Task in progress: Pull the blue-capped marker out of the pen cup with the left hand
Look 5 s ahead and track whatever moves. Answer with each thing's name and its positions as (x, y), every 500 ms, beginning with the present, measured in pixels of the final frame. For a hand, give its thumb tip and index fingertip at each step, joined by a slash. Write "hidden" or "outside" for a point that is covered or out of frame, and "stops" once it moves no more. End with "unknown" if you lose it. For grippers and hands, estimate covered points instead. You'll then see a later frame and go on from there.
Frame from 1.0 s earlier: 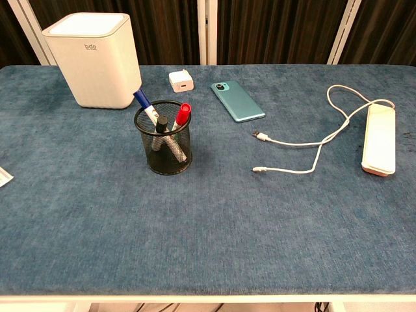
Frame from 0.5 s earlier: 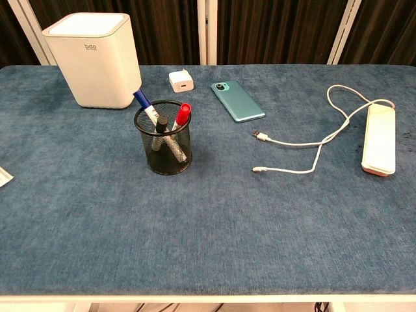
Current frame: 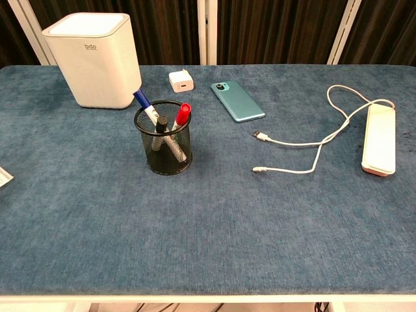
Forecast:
blue-capped marker: (160, 126) (160, 126) (160, 126) (160, 126) (160, 126) (160, 126) (159, 127) (159, 119) (146, 74) (89, 54) (82, 91)
red-capped marker: (179, 124) (179, 124) (179, 124) (179, 124) (179, 124) (179, 124) (179, 123) (169, 112) (166, 110) (153, 117) (150, 119)
black-capped marker: (159, 133) (159, 133) (159, 133) (159, 133) (159, 133) (159, 133) (158, 133) (167, 131) stops
five-fingered robot hand: outside (11, 80)/(47, 34) (71, 92)/(109, 47) (109, 106)/(140, 74) (131, 112)/(154, 92) (139, 109)/(151, 98) (142, 108)/(146, 99) (146, 102)/(149, 94) (129, 55)/(133, 45) (69, 36)/(73, 25) (65, 76)/(67, 68)

